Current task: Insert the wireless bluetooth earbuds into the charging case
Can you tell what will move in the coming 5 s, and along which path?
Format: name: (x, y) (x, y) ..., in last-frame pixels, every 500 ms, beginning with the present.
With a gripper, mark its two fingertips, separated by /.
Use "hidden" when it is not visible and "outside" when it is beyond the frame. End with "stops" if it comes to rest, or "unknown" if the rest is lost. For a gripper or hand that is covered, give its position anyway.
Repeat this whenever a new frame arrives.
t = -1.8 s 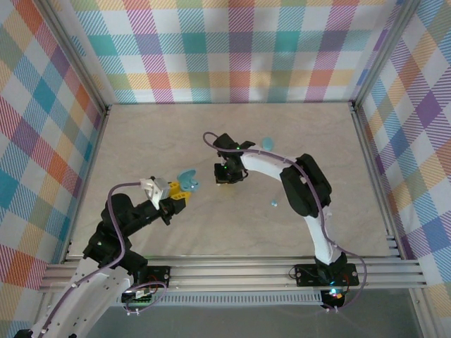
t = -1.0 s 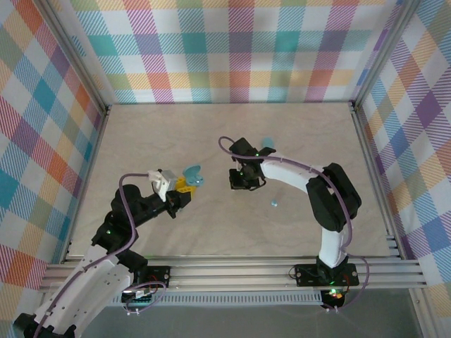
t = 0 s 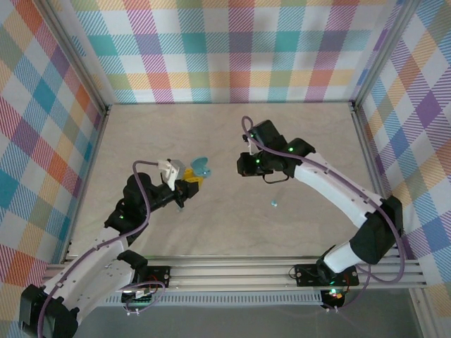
teal charging case: (201, 168) (208, 165) (209, 164) (209, 164) (209, 165) (209, 167) stops
robot's left gripper: (197, 174)/(201, 178) (204, 171)/(208, 176) stops
robot's right gripper: (239, 168)/(242, 168) (235, 168)/(237, 168) (222, 170)/(223, 169) (212, 166)/(214, 166) (210, 168)/(212, 167) (209, 171)/(211, 170) (207, 172)/(213, 171) (211, 161)/(219, 158) (215, 150)/(223, 148) (210, 157)/(217, 156) (220, 163)/(229, 162)

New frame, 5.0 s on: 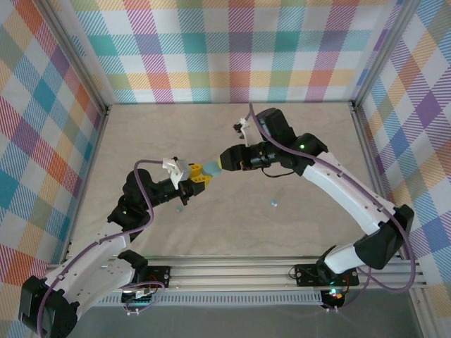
teal charging case: (211, 168) (213, 162) (214, 157) (214, 156) (214, 151) (214, 147) stops
robot's left gripper: (206, 170)/(209, 176) (208, 161)/(212, 166) (209, 159)/(213, 165) (209, 157)/(213, 162) (199, 150)/(216, 170) (175, 144)/(200, 154) (164, 143)/(189, 141) (174, 140)/(197, 137) (177, 146)/(199, 142) (178, 158)/(200, 153) (182, 165)/(203, 161)
robot's right gripper: (220, 163)/(229, 162) (219, 154)/(227, 159) (214, 151)/(220, 158) (214, 152)/(216, 157) (215, 152)/(217, 156) (219, 134)/(223, 137) (210, 140)/(214, 143) (208, 142)/(212, 144) (210, 140)/(217, 144) (222, 134)/(232, 137) (261, 131)/(274, 133)

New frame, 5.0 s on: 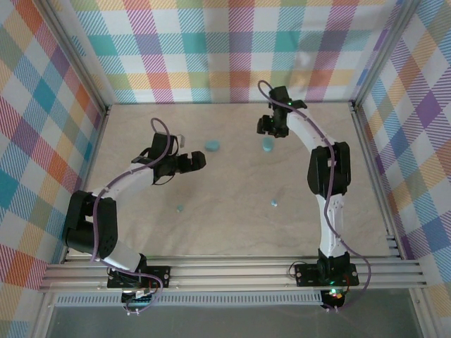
teal charging case: (268, 144) (267, 144) (266, 144) (265, 144) (251, 144) (238, 144) (226, 144) (222, 145) (218, 146) hidden hidden
robot's left gripper: (182, 166)/(203, 161) (191, 158)/(211, 156) (191, 157)/(211, 155) (190, 158)/(210, 156) (190, 159)/(210, 158) (215, 159)/(232, 159) (223, 146)/(236, 145) (227, 142)/(231, 142) (219, 152)/(224, 152) (203, 173)/(209, 174) (215, 181)/(220, 184)
robot's right gripper: (261, 131)/(273, 133) (259, 145)/(271, 147) (259, 146)/(270, 146) (257, 143)/(270, 144) (257, 147)/(265, 148) (238, 140)/(244, 145) (225, 136)/(230, 142) (224, 135)/(228, 141) (235, 134)/(244, 145) (269, 140)/(279, 151) (281, 140)/(291, 150)

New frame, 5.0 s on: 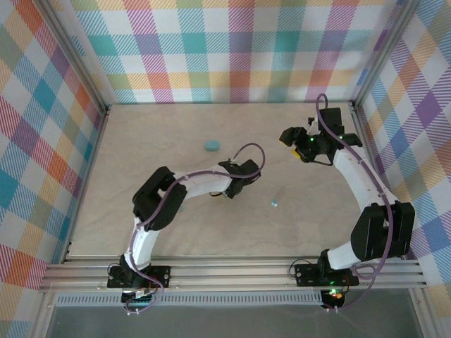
robot's left gripper: (215, 181)/(220, 184) (216, 182)/(223, 188) (224, 172)/(240, 183) (183, 178)/(205, 182) (170, 185)/(192, 184) (171, 184)/(193, 182) (170, 184)/(193, 182) (167, 182)/(190, 180) (164, 175)/(188, 173) (184, 173)/(200, 188) (204, 177)/(212, 197)
robot's right gripper: (281, 140)/(291, 150) (282, 142)/(294, 152) (285, 147)/(297, 156) (244, 171)/(258, 173) (222, 187)/(237, 185) (217, 185)/(232, 183) (218, 186)/(231, 184) (222, 188)/(230, 185) (227, 182)/(233, 175) (230, 186)/(233, 178) (234, 191)/(234, 181)

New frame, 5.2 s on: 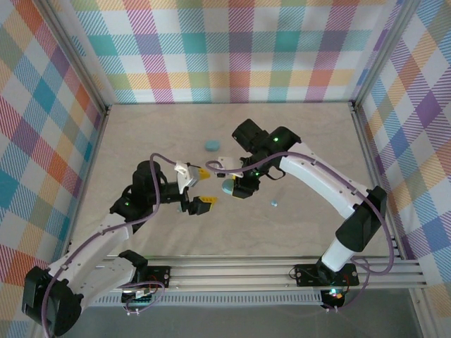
teal charging case: (229, 187) (227, 190) (226, 191) (226, 191) (226, 190) (226, 190) (225, 187) (220, 180) (213, 170) (212, 167) (211, 164)
robot's left gripper: (210, 177)/(217, 199) (217, 180)/(220, 199) (222, 180)/(224, 199) (223, 182)/(224, 199) (224, 182)/(225, 199) (226, 185)/(226, 199) (225, 186)/(225, 194) (213, 176)/(216, 183) (209, 172)/(212, 177) stops
robot's right gripper: (234, 194)/(234, 184) (231, 198)/(231, 188) (231, 199)/(230, 189) (231, 199)/(230, 189) (231, 199)/(230, 189) (231, 199)/(230, 189) (232, 196)/(231, 183) (231, 176)/(238, 157) (220, 178)/(228, 163) (220, 162)/(230, 149) (220, 164)/(231, 154)

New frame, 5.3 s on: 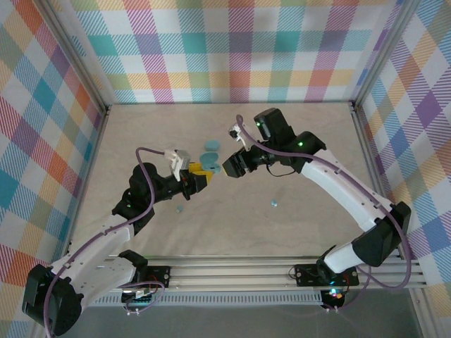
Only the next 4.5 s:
teal charging case: (210, 163) (209, 163) (209, 164) (209, 165) (209, 166) (209, 167) (209, 166) (208, 168) (207, 172) (207, 173)
light blue earbud: (274, 204) (274, 204) (274, 204) (274, 204) (274, 204) (275, 204) (274, 202) hidden (236, 174) (223, 177)
robot's left gripper: (207, 168)/(211, 173) (205, 168)/(209, 172) (205, 170)/(209, 174) (206, 171)/(210, 175) (206, 171)/(210, 175) (206, 172)/(210, 176) (205, 172)/(210, 176) (205, 173)/(209, 177) (204, 175)/(208, 181) (203, 178)/(207, 184)
robot's right gripper: (224, 167)/(236, 157) (249, 167)/(260, 164) (267, 193)/(274, 191) (269, 199)/(275, 198) (269, 201)/(277, 200) (270, 203)/(276, 202) (271, 202)/(275, 201) (261, 188)/(264, 188) (240, 171)/(242, 171) (222, 172)/(223, 171)

